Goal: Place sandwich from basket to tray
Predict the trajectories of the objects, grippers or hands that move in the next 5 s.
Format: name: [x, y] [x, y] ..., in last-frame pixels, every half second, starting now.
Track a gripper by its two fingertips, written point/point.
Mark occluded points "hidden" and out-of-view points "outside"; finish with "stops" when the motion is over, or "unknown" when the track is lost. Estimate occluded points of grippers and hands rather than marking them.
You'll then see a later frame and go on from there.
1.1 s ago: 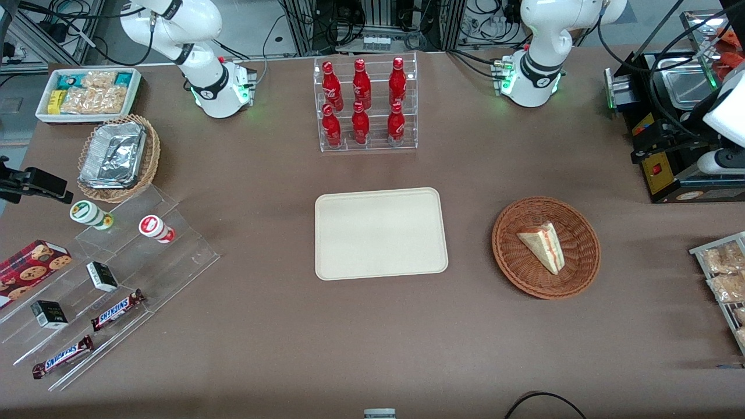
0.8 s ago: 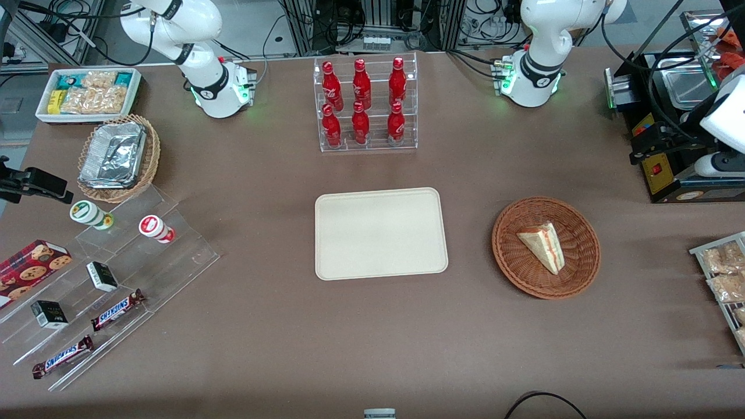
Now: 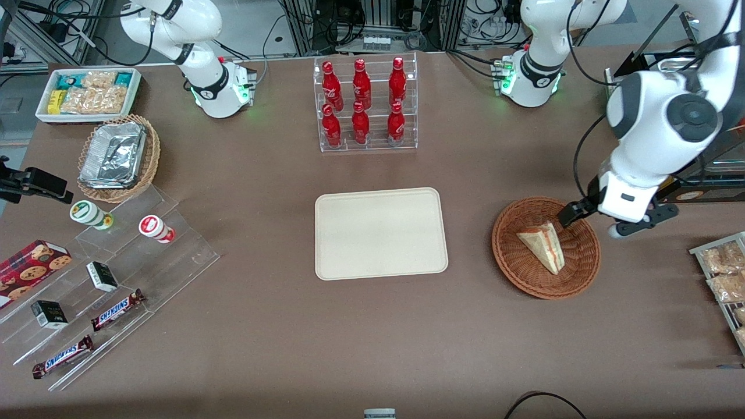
triangular sandwich: [544, 247] [544, 247] [547, 246] [554, 244] [544, 241] [460, 236] [403, 241] [383, 246] stops
gripper: [563, 225]/[596, 211] [544, 234]/[569, 217] [530, 244]/[553, 228] [540, 241]/[551, 235] [547, 222]/[554, 219] [463, 207]/[471, 205] [393, 222]/[400, 222] [379, 234]/[385, 234] [376, 234]/[388, 234] [365, 233]/[397, 230] [393, 220]/[430, 209]

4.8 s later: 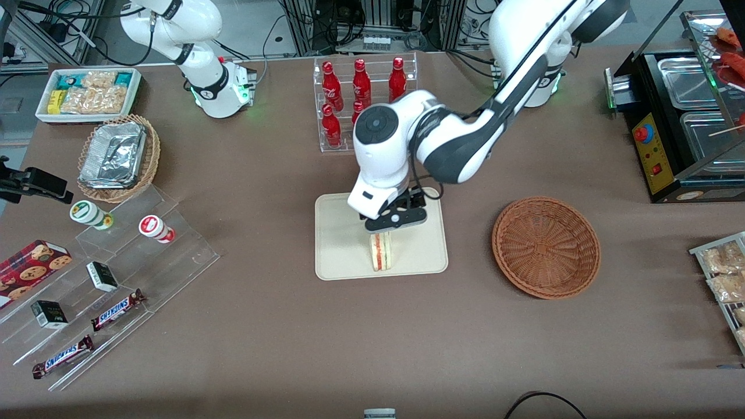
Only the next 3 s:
gripper: [376, 222]/[411, 214] [444, 226]/[483, 209] [525, 197]/[571, 186] [607, 173]/[657, 170] [645, 162]/[697, 162] [629, 176]/[678, 177] [637, 174]/[687, 175]

